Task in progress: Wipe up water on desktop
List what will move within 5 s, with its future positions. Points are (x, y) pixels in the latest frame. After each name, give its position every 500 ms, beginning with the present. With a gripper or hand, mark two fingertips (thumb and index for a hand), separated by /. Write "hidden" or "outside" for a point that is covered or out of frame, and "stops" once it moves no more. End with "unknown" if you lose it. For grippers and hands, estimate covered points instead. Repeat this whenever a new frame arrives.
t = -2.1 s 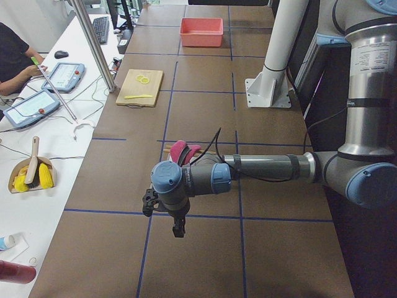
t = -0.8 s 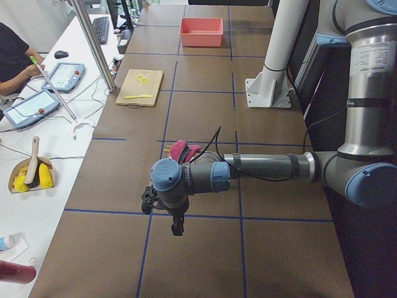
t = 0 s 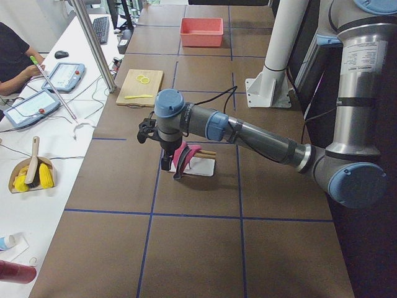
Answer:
robot's left gripper: (168, 170)/(174, 151) (169, 157)/(175, 139) (166, 157)/(170, 139) (168, 156)/(172, 140) (171, 159)/(175, 143) (173, 159)/(176, 146) (175, 154)/(177, 147) (177, 149)/(178, 147) (176, 153)/(178, 144) stops

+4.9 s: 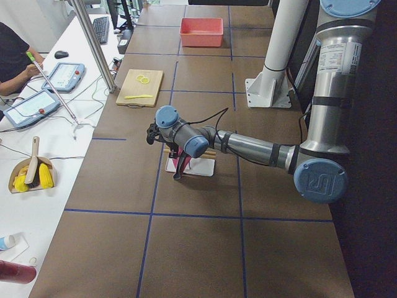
pink cloth: (184, 156) (184, 158) (184, 150) (185, 142) (184, 131) (180, 114) (176, 98) (175, 84) (184, 78) (192, 73) (198, 69)
robot's left gripper: (176, 156)/(179, 146) (177, 156)/(178, 149) (178, 153)/(178, 152) (177, 143)/(177, 143) (180, 116)/(180, 115) (167, 94)/(167, 93) (167, 83)/(167, 82) (169, 73)/(169, 72) (181, 66)/(181, 65) (190, 62)/(190, 61) (193, 57)/(193, 57)
robot's right gripper: (193, 2)/outside (193, 2)/outside (193, 2)/outside (192, 2)/outside (190, 5)/(188, 0) (180, 9)/(178, 5) (182, 24)/(179, 22) (194, 48)/(187, 46) (202, 58)/(194, 56) (204, 61)/(196, 58) (207, 64)/(198, 61)

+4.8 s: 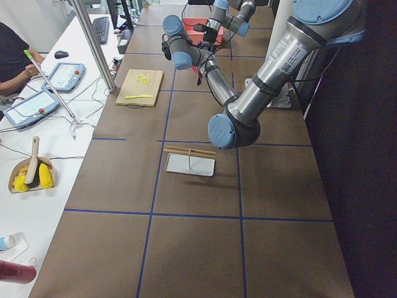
pink cloth: (197, 70) (199, 69) (200, 68) (200, 68) (200, 68) (200, 68) (200, 68) (200, 70) (202, 70) (206, 63) (209, 58)
robot's left gripper: (192, 59)/(192, 58) (194, 57)/(194, 56) (194, 57)/(194, 57) (194, 57)/(194, 56) (195, 57)/(195, 56) (195, 57)/(194, 57) (195, 57)/(194, 57) (196, 60)/(193, 51) (195, 63)/(191, 48) (183, 68)/(178, 53) (159, 76)/(157, 59)
robot's right gripper: (206, 62)/(197, 59) (208, 65)/(200, 62) (209, 64)/(200, 61) (210, 64)/(201, 62) (210, 65)/(202, 62) (206, 65)/(204, 64) (205, 64)/(205, 64) (205, 63)/(205, 63) (205, 62)/(204, 62) (206, 58)/(206, 58) (209, 49)/(208, 49)

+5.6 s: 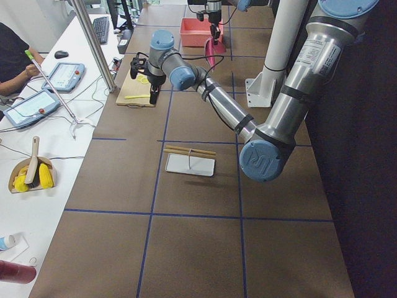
pink cloth: (213, 53) (210, 58) (207, 63) (204, 67) (200, 67) (197, 67) (200, 69) (206, 72) (205, 69) (195, 55) (186, 42)
hand on the left: (35, 64)/(40, 68) (35, 64)/(40, 68) (35, 64)/(40, 68) (34, 64)/(39, 67) (32, 62)/(37, 66) (30, 61)/(34, 65) (25, 52)/(29, 56) (17, 40)/(24, 44) (12, 33)/(20, 36) stops
robot's left gripper: (152, 104)/(155, 88) (158, 125)/(161, 110) (160, 131)/(163, 115) (162, 129)/(164, 113) (163, 142)/(166, 126) (162, 167)/(168, 151) (161, 172)/(168, 156) stops
robot's right gripper: (216, 44)/(216, 44) (215, 57)/(215, 57) (211, 64)/(211, 64) (201, 60)/(201, 60) (188, 54)/(188, 54) (192, 59)/(192, 58) (215, 71)/(215, 71) (221, 73)/(221, 73) (204, 64)/(204, 64) (189, 50)/(189, 49) (186, 34)/(186, 34)

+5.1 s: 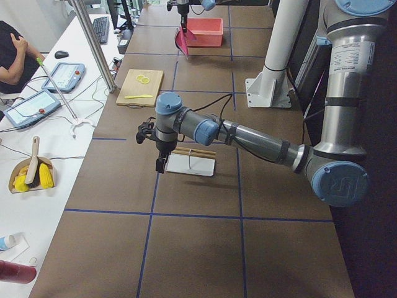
pink cloth: (184, 40) (189, 29) (194, 17) (197, 16) (199, 27) (200, 32) stops
hand on the left: (12, 34)/(20, 37) (13, 34)/(20, 36) (13, 34)/(20, 36) (17, 36)/(23, 38) (23, 40)/(29, 42) (27, 44)/(33, 47) (32, 53)/(37, 57) (37, 65)/(42, 68) stops
robot's left gripper: (161, 172)/(168, 155) (161, 173)/(168, 156) (161, 173)/(168, 156) (162, 174)/(169, 157) (162, 177)/(169, 160) (164, 180)/(170, 163) (170, 195)/(174, 175) (178, 215)/(183, 193) (189, 226)/(192, 203) (191, 231)/(194, 207) (190, 231)/(193, 207)
robot's right gripper: (186, 31)/(186, 31) (191, 5)/(191, 5) (199, 0)/(199, 0) (201, 1)/outside stops

